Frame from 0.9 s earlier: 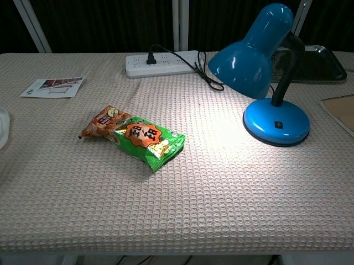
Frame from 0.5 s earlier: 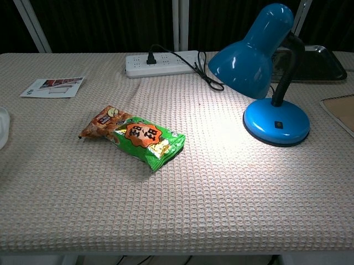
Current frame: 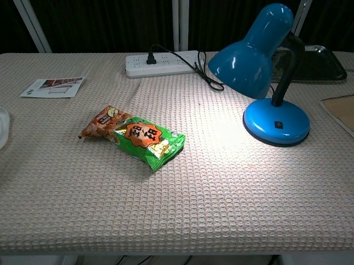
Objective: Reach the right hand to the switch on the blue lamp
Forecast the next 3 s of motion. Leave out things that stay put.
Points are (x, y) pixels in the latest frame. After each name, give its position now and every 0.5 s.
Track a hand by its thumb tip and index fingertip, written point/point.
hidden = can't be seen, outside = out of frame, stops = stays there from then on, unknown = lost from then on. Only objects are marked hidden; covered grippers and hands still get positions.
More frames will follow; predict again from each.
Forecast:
right robot hand: outside (353, 119)/(325, 95) (342, 129)/(296, 107) (320, 138)/(278, 118) (318, 142)/(275, 124) (320, 142)/(275, 124) outside

